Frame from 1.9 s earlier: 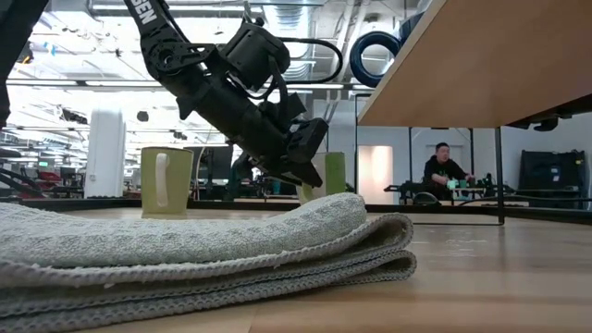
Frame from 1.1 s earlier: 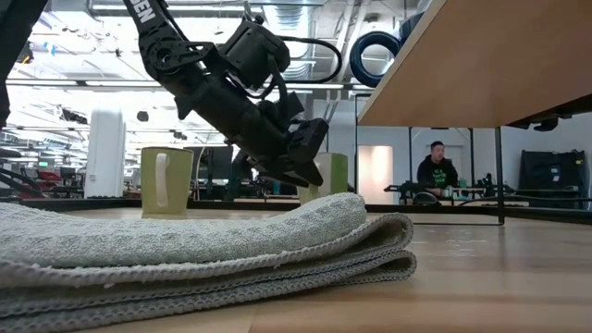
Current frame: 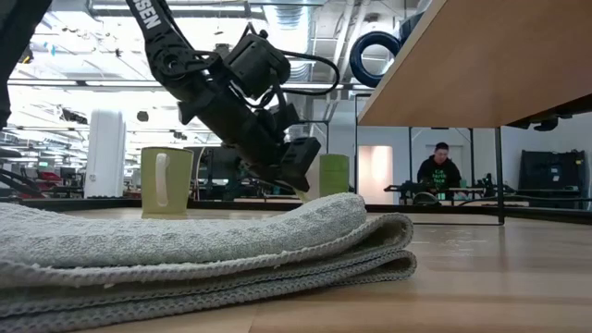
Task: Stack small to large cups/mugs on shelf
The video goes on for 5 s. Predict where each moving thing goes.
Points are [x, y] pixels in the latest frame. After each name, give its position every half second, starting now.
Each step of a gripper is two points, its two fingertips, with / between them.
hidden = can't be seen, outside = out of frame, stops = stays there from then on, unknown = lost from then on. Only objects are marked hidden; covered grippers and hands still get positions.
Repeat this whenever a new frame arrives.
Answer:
green and white mug: [321, 183] [320, 183] [319, 183] [307, 117] [297, 65] hidden hidden hidden hidden hidden hidden
robot's left gripper: [297, 188]/[307, 190] [306, 185]/[309, 186] [306, 185]/[309, 186] [290, 127]/[293, 127] [272, 49]/[274, 47] outside outside outside outside outside outside
robot's right gripper: [472, 124]/[488, 128] [472, 124]/[488, 128] [472, 124]/[488, 127] [471, 124]/[488, 128] [471, 127]/[487, 130] [470, 127]/[486, 131] [470, 127]/[486, 131] [469, 131]/[486, 134] [469, 132]/[485, 136] [468, 136]/[484, 139] [467, 139]/[483, 142]

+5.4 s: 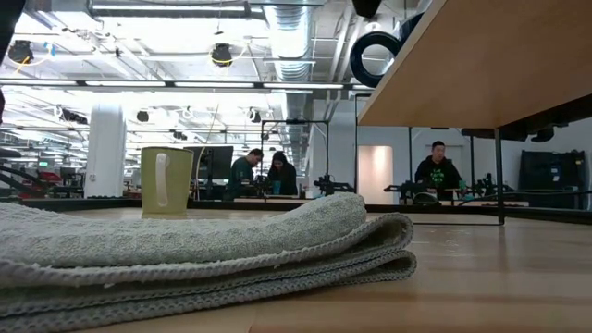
green and white mug: hidden hidden hidden [447, 5] [441, 14] stops
robot's left gripper: outside outside outside [444, 5]/outside [431, 10]/[433, 2] [428, 15]/[430, 7] [428, 10]/[429, 3] [423, 17]/[424, 10] [421, 24]/[426, 5] [425, 18]/outside [429, 20]/[434, 0]

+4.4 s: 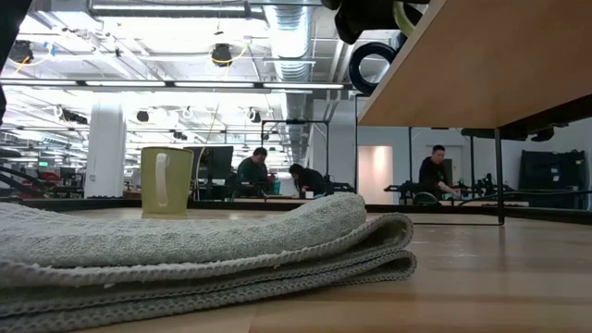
robot's left gripper: [423, 22]/[427, 0] [429, 19]/outside [426, 25]/[431, 5] [429, 19]/outside [426, 25]/[431, 4] [394, 2]/outside outside outside [239, 11]/[237, 4] [200, 70]/[205, 70] [179, 112]/[186, 113]

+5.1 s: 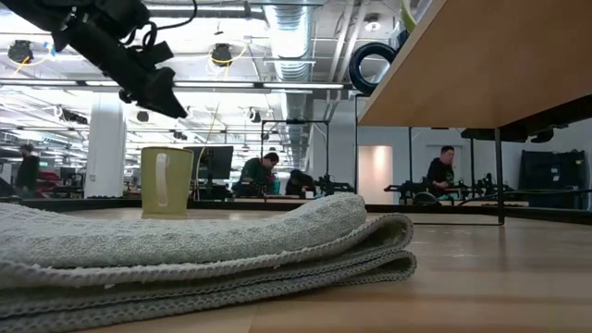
robot's left gripper: [179, 116]/[186, 116] [179, 120]/[185, 121] [178, 120]/[185, 121] [179, 127]/[184, 128] [185, 136]/[187, 139] [172, 132]/[175, 135] [171, 150]/[174, 152] [164, 156]/[167, 158] [160, 155]/[165, 158] [160, 155]/[165, 158] [154, 159]/[161, 161]

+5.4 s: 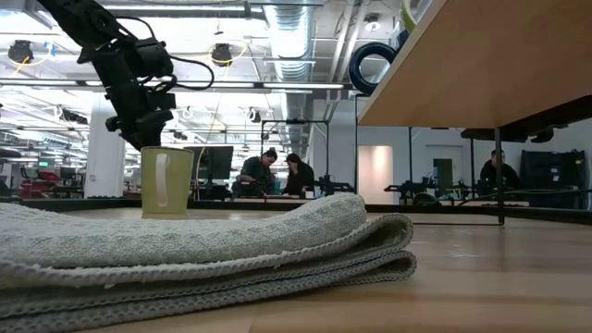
yellow-green mug with white handle: [166, 182] [171, 178] [176, 174] [195, 130] [206, 111] [223, 120] [233, 132] [228, 142] [224, 154] stops
robot's left gripper: [154, 160]/[160, 160] [159, 159]/[160, 159] [175, 156]/[175, 156] [208, 120]/[208, 120] [225, 85]/[225, 85] [265, 94]/[265, 94] [282, 97]/[282, 97] [278, 106]/[278, 106] [273, 123]/[272, 122] stops

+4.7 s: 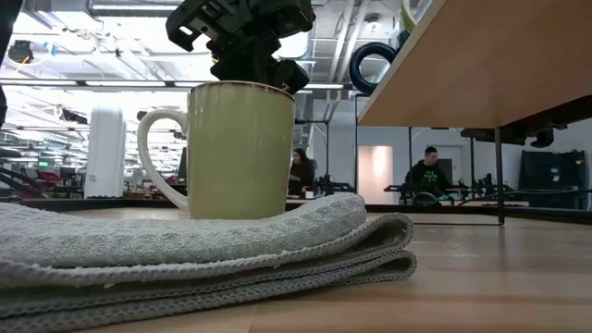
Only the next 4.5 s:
robot's left gripper: [277, 124]/[272, 122] [279, 127]/[268, 122] [287, 110]/[266, 99] [272, 65]/[264, 58] [237, 72]/[234, 60] [194, 86]/[177, 64] [169, 111]/[153, 91] [175, 123]/[159, 103] [180, 138]/[166, 121] [190, 141]/[180, 124]

